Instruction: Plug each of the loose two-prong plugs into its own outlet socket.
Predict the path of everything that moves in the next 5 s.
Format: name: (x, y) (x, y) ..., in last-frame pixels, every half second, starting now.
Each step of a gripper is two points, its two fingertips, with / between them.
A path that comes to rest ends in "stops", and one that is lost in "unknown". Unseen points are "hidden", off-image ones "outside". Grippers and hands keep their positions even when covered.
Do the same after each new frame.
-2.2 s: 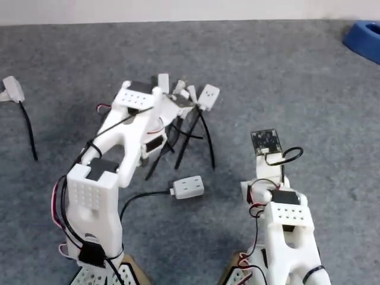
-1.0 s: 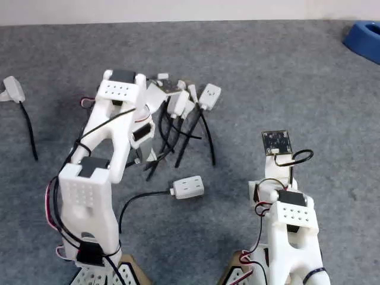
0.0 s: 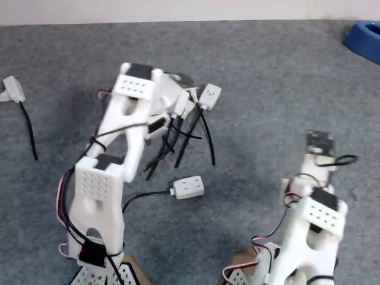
left gripper: (139, 138)/(147, 143) (203, 153)/(207, 160) (217, 150)/(222, 158) (174, 127)/(184, 134) (131, 104)/(146, 110) (120, 104)/(135, 111) stops
right gripper: (299, 195)/(309, 197) (328, 209)/(337, 214) (323, 211)/(333, 216) (279, 201)/(294, 202) (235, 191)/(254, 187) (231, 181)/(250, 192) (229, 179)/(247, 192) (228, 178)/(244, 191) (228, 178)/(241, 191) (229, 178)/(239, 188) (232, 179)/(240, 183)

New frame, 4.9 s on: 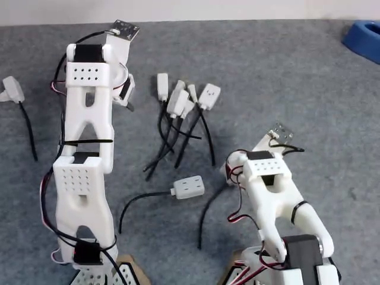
white two-prong plug: (233, 180) hidden (233, 194) (229, 191) (230, 192) (230, 192) (232, 191) hidden hidden hidden hidden
left gripper: (118, 104)/(134, 111) (118, 104)/(134, 111) (118, 104)/(134, 111) (116, 104)/(131, 111) (101, 104)/(115, 110) (86, 104)/(99, 108) (83, 105)/(96, 109) (92, 112)/(105, 118) (93, 132)/(115, 145) (85, 157)/(125, 175) (105, 158)/(142, 177)
right gripper: (230, 177)/(238, 184) (238, 189)/(244, 181) (233, 198)/(234, 189) (229, 196)/(232, 186) (229, 197)/(232, 187) (230, 197)/(233, 188) (232, 196)/(236, 187) (219, 197)/(224, 188) (198, 202)/(204, 194) (186, 202)/(192, 194) (182, 198)/(188, 190)

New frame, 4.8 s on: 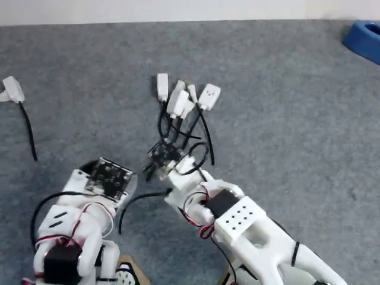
left gripper: (93, 162)/(136, 176) (119, 155)/(150, 178) (126, 158)/(155, 184) (125, 156)/(151, 182) (112, 155)/(142, 175) (69, 152)/(106, 152) (52, 151)/(91, 142) (49, 151)/(88, 141) stops
right gripper: (185, 194)/(192, 186) (178, 202)/(184, 194) (176, 202)/(182, 194) (173, 197)/(179, 189) (177, 191)/(183, 182) (188, 187)/(193, 178) (194, 185)/(199, 177) (194, 184)/(200, 176) (197, 183)/(203, 176) (197, 187)/(203, 179) (197, 188)/(203, 180)

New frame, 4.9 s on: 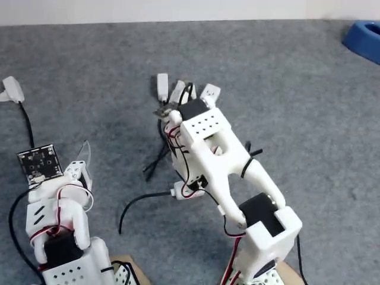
white two-prong plug: (198, 185) (203, 185) (201, 185) (199, 185) (198, 183) (199, 180) (200, 178) (202, 177) (213, 203) (216, 210) (217, 211)
white outlet socket: (188, 188) (189, 188) (188, 188) (188, 189) (188, 188) (190, 186) (191, 184) (192, 184) (199, 197) (201, 201) (201, 201)
left gripper: (49, 151)/(87, 141) (49, 151)/(87, 141) (49, 151)/(87, 141) (49, 151)/(87, 141) (49, 151)/(87, 141) (49, 151)/(87, 141) (49, 151)/(87, 141) (88, 155)/(125, 159) (117, 166)/(142, 186) (161, 187)/(170, 211) (192, 194)/(196, 218)
right gripper: (196, 188)/(202, 180) (201, 188)/(207, 180) (199, 187)/(205, 180) (197, 187)/(203, 180) (195, 184)/(203, 176) (194, 176)/(206, 166) (193, 168)/(209, 157) (243, 150)/(273, 147) (254, 193)/(280, 191) (266, 208)/(288, 208) (277, 210)/(298, 213)

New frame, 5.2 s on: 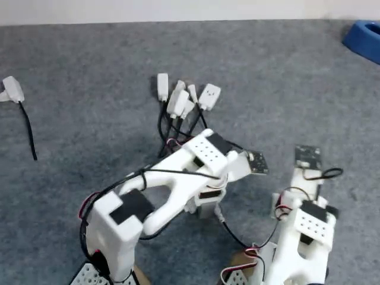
white two-prong plug: (217, 211) (202, 167) (151, 146) (100, 124) (49, 103) stops
white outlet socket: (201, 202) (190, 156) (137, 138) (85, 121) (32, 103) stops
white outlet socket: (209, 97) (209, 97) (209, 97) (209, 97) (209, 97) (209, 97) hidden hidden hidden (200, 88) (205, 90)
left gripper: (199, 192)/(205, 217) (186, 148)/(189, 166) (130, 132)/(138, 148) (75, 116)/(86, 130) (19, 100)/(34, 112) (114, 100)/(127, 111) (192, 103)/(204, 116) (202, 92)/(219, 108) (193, 87)/(210, 100) (189, 83)/(206, 95) (192, 86)/(208, 98)

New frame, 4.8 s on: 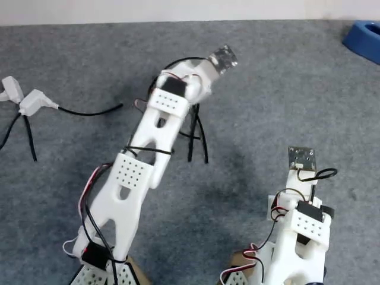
white outlet socket: (201, 88) (211, 92) (221, 95) (229, 97) hidden hidden (232, 91) stops
left gripper: (190, 83)/(207, 96) (194, 90)/(210, 103) (198, 98)/(212, 110) (202, 104)/(214, 116) (206, 105)/(218, 116) (211, 106)/(220, 118) (210, 98)/(218, 114) (178, 90)/(190, 101) (153, 94)/(168, 101) (150, 93)/(165, 101) (153, 91)/(168, 98)

